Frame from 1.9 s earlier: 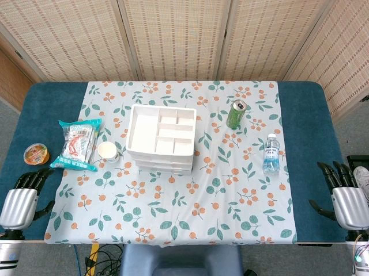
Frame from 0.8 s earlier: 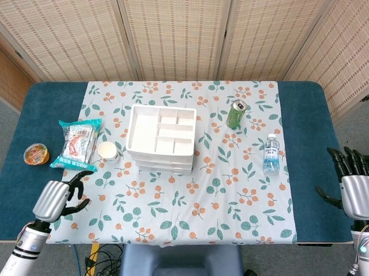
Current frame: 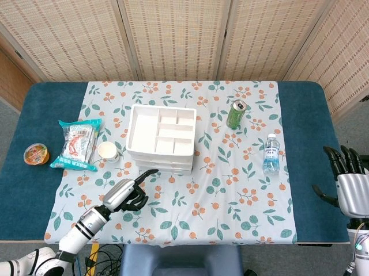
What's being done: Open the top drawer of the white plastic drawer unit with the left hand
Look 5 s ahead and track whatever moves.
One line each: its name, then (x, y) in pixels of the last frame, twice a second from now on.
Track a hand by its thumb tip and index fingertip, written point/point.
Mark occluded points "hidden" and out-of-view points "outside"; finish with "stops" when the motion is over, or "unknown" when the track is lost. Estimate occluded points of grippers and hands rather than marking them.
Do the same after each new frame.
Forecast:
white plastic drawer unit: (161, 139) (161, 139) (161, 139) (161, 139) (161, 139) (161, 139) (161, 139) (163, 141) (163, 143) (164, 145) (165, 146)
clear plastic drawer: (161, 145) (161, 145) (161, 145) (161, 145) (161, 145) (161, 145) (161, 145) (162, 146) (163, 149) (163, 153) (164, 156)
left hand: (147, 197)/(158, 170) (153, 190)/(161, 164) (155, 186)/(161, 160) (159, 184)/(164, 161) (160, 183)/(167, 161) (162, 182)/(169, 162) (162, 181)/(169, 162) (164, 181)/(171, 163) (165, 182)/(172, 166) (163, 187)/(171, 171) (163, 191)/(172, 175)
right hand: (313, 186)/(323, 147) (314, 187)/(324, 149) (315, 187)/(326, 150) (316, 188)/(328, 150) (317, 189)/(328, 151) (317, 189)/(329, 151) (318, 190)/(330, 152) stops

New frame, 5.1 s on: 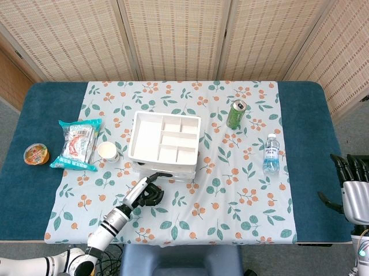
clear plastic drawer: (164, 156) (163, 158) (163, 158) (163, 158) (163, 159) (163, 165) (162, 173) (161, 177) stops
short wooden pencil: hidden (174, 160) (174, 160) (174, 160) (173, 162) (173, 167) (172, 173) (171, 177) stops
small black cap: (141, 162) (140, 163) (140, 163) (140, 163) (140, 165) (139, 171) (137, 179) (137, 184) (137, 185) (137, 185) hidden
small metal chain: hidden hidden hidden hidden hidden (149, 163) (148, 169) (147, 172) stops
left hand: (163, 191)/(172, 175) (161, 196)/(171, 184) (154, 196)/(164, 182) (144, 191)/(155, 173) (144, 190)/(155, 173) (144, 192)/(155, 180) (143, 199)/(154, 188) (142, 204)/(155, 186) (138, 201)/(152, 181) (140, 185)/(150, 182) (157, 190)/(166, 189)
right hand: (318, 192)/(330, 155) (319, 193)/(332, 155) (319, 193)/(333, 155) (318, 191)/(332, 153) (321, 191)/(334, 153) (320, 191)/(332, 153) (320, 191)/(332, 154) (321, 191)/(334, 154) (322, 190)/(335, 153) (324, 185)/(337, 147) (326, 182)/(340, 143)

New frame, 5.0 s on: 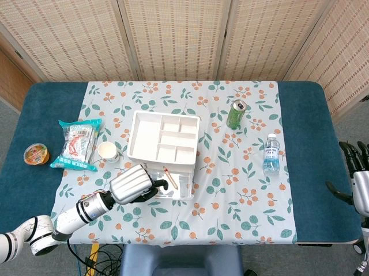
left hand: (157, 190)/(166, 189) (164, 185)/(172, 183) (166, 184)/(177, 180) (170, 185)/(182, 181) (174, 185)/(186, 181) (177, 186)/(189, 182) (177, 186)/(187, 183) (178, 185)/(185, 183) (177, 184)/(184, 182) (177, 184)/(183, 182) (176, 183)/(181, 180)
right hand: (326, 182)/(340, 143) (328, 183)/(342, 144) (329, 184)/(343, 145) (328, 185)/(342, 146) (330, 185)/(344, 147) stops

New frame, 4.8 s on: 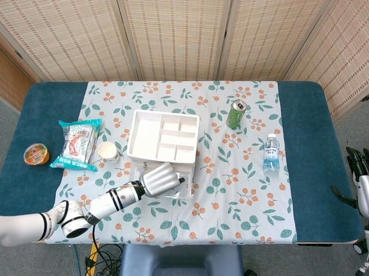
short wooden pencil: hidden hidden (161, 178) hidden hidden hidden hidden hidden hidden (130, 198) (140, 202)
left hand: (176, 183)/(182, 181) (174, 181)/(180, 179) (165, 183)/(171, 180) (144, 177)/(150, 174) (123, 174)/(130, 169) (108, 176)/(114, 169) (106, 181)/(111, 177) (107, 185)/(111, 181) (115, 193)/(118, 189) (124, 197)/(132, 189) (114, 189)/(125, 178)
right hand: (332, 186)/(347, 148) (330, 186)/(345, 148) (327, 186)/(341, 148) (326, 186)/(340, 147) (324, 185)/(337, 147) (322, 185)/(336, 147) (321, 186)/(334, 148) (321, 186)/(333, 148) (321, 186)/(334, 148) (323, 187)/(337, 148) (324, 186)/(338, 148)

